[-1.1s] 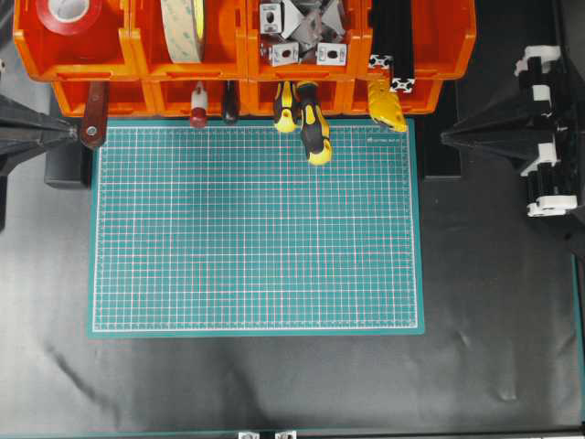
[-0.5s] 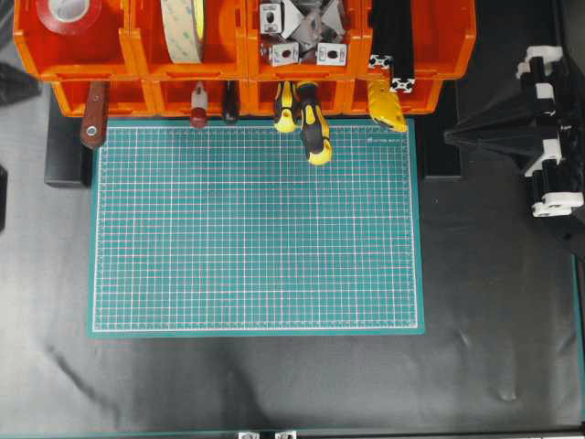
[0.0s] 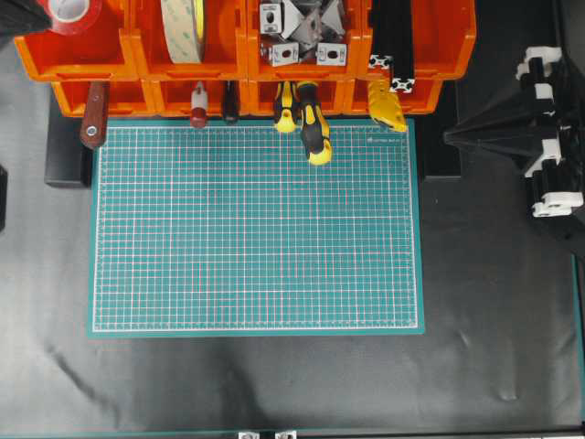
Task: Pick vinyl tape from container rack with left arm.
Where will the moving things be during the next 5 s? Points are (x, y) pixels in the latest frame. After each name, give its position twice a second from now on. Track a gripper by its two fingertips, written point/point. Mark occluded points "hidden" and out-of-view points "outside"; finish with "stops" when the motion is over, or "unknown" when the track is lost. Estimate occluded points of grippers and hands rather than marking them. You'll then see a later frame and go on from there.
red vinyl tape roll: (69, 8) (71, 9) (73, 9) (69, 10) (60, 11) (52, 16) (123, 180) (209, 253) (209, 245) (219, 252) (229, 263)
robot's left gripper: (56, 24)/(56, 33) outside/(66, 74) (90, 10)/(88, 89) (92, 12)/(92, 84) (82, 16)/(82, 39) (54, 26)/(51, 55) (129, 207)/(121, 237) (221, 276)/(213, 297) (211, 261)/(204, 280) (214, 260)/(208, 279) (232, 237)/(211, 300)
robot's right gripper: (454, 139)/(453, 129) (453, 145)/(451, 134) (453, 149)/(452, 139) (453, 152)/(452, 141) (453, 153)/(451, 143) stops

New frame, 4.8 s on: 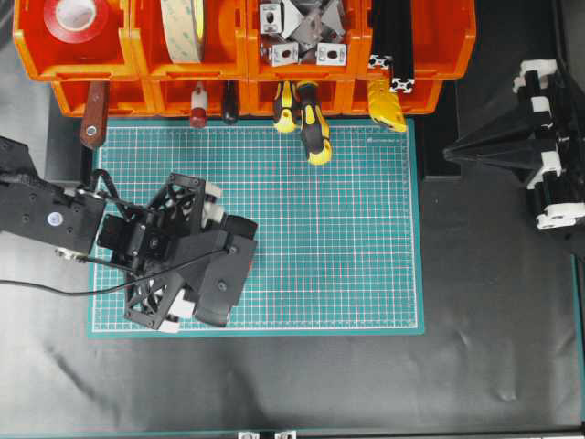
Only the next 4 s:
red vinyl tape roll: (230, 262) (226, 263) (222, 264) stops
robot's left gripper: (230, 243)/(214, 293) (226, 235)/(207, 298) (158, 204)/(134, 279) (55, 150)/(29, 235) (13, 123)/outside (16, 121)/outside stops

